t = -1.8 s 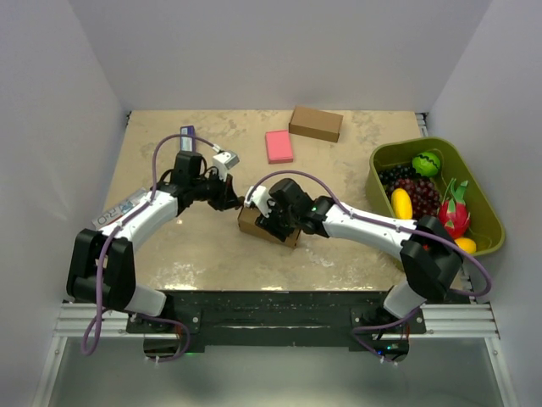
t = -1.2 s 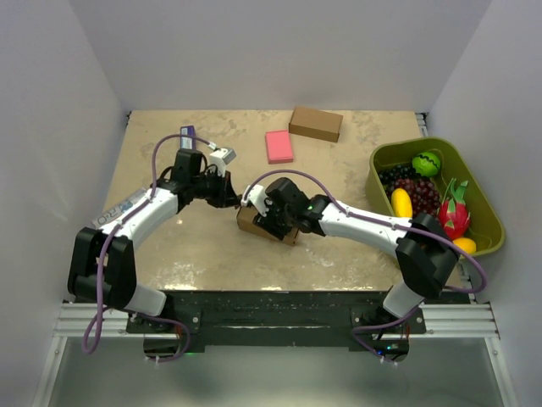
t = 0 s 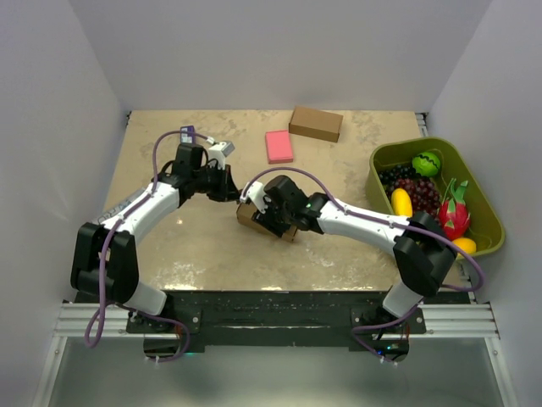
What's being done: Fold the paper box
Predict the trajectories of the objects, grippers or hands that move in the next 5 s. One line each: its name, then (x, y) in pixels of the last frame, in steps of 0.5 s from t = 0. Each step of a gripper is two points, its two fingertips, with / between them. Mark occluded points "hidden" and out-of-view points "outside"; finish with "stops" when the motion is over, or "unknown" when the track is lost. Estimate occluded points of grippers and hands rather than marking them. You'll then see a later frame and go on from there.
robot's left gripper: (242, 197)/(242, 197) (243, 195)/(243, 195) (243, 197)/(243, 197) (245, 198)/(245, 198) (244, 201)/(244, 201) (242, 206)/(242, 206) (242, 207)/(242, 207) (242, 208)/(242, 208) (246, 211)/(246, 211) stops
robot's right gripper: (270, 228)/(276, 214) (269, 227)/(276, 213) (270, 232)/(281, 211) (272, 229)/(280, 214) (273, 229)/(280, 215) (273, 230)/(279, 215) (273, 229)/(280, 215) (273, 229)/(280, 215) (274, 230)/(291, 208) (291, 223)/(316, 206) (309, 225)/(325, 217)

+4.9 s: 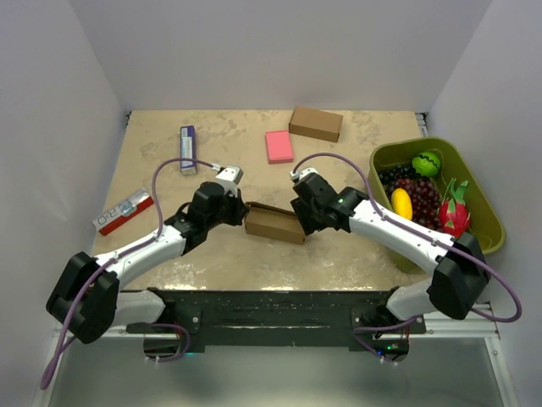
brown cardboard box: (276, 223) (279, 223) (281, 221) (281, 221) (283, 221) (284, 222) stops
robot's left gripper: (247, 211)/(247, 211) (250, 211)/(250, 211) (253, 210)/(253, 210) (254, 209)/(254, 209) (254, 213)/(254, 213) (256, 215)/(256, 215) stops
robot's right gripper: (309, 225)/(326, 217) (315, 223)/(315, 223) (314, 219)/(314, 219) (313, 222)/(314, 221) (312, 219)/(312, 219) (315, 222)/(315, 222) (315, 222)/(315, 222) (316, 223)/(316, 223) (318, 225)/(318, 225) (316, 228)/(316, 227) (314, 231)/(318, 231)

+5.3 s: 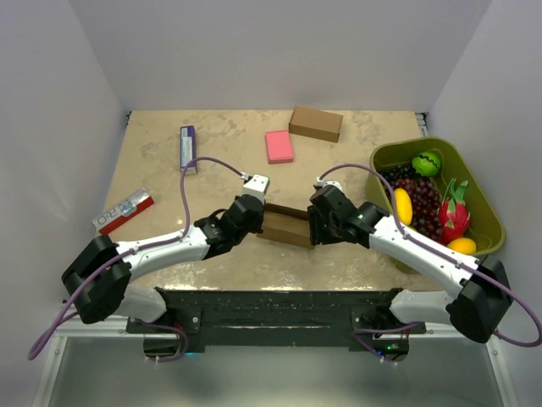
brown cardboard box: (287, 226) (288, 226) (288, 226) (289, 226) (289, 228) (289, 231) (290, 232) (292, 235) (293, 238) stops
robot's right gripper: (311, 238)/(325, 237) (315, 226)/(326, 224) (320, 221)/(325, 220) (321, 218)/(321, 218) (320, 228)/(320, 228) (319, 238)/(319, 238) (315, 241)/(323, 241) (315, 215)/(334, 216) (316, 235)/(331, 236) (316, 234)/(335, 237) (315, 236)/(333, 241)

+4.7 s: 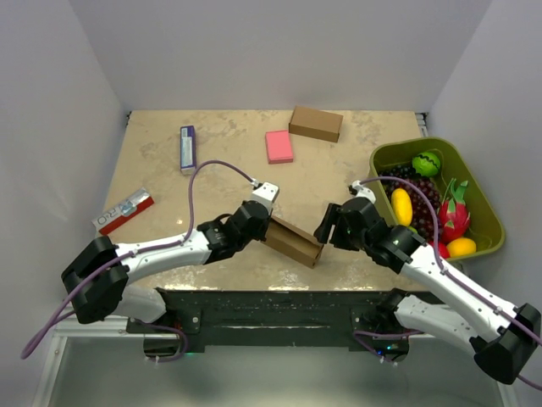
robot's left gripper: (265, 222)/(265, 222) (265, 222)/(265, 222) (266, 223)/(266, 223) (266, 223)/(266, 223) (266, 223)/(266, 223) (267, 224)/(267, 224) (267, 224)/(267, 224) (263, 230)/(268, 233) (257, 233)/(275, 249) (251, 221)/(274, 236) (259, 215)/(272, 219)
robot's right gripper: (315, 233)/(334, 237) (317, 240)/(332, 244) (318, 244)/(332, 249) (317, 245)/(332, 251) (316, 245)/(331, 251) (315, 245)/(329, 251) (315, 248)/(326, 253) stops

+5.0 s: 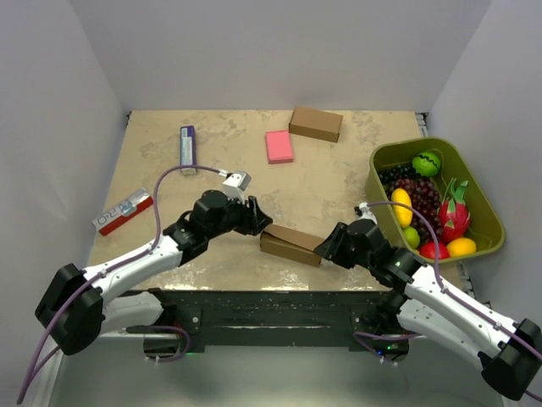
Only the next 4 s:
robot's left gripper: (260, 215)/(271, 219) (262, 224)/(265, 225) (262, 227)/(263, 228) (259, 227)/(263, 228) (259, 233)/(261, 233) (261, 233)/(262, 233) (261, 231)/(262, 232) (257, 240)/(258, 241) (247, 248)/(259, 252)

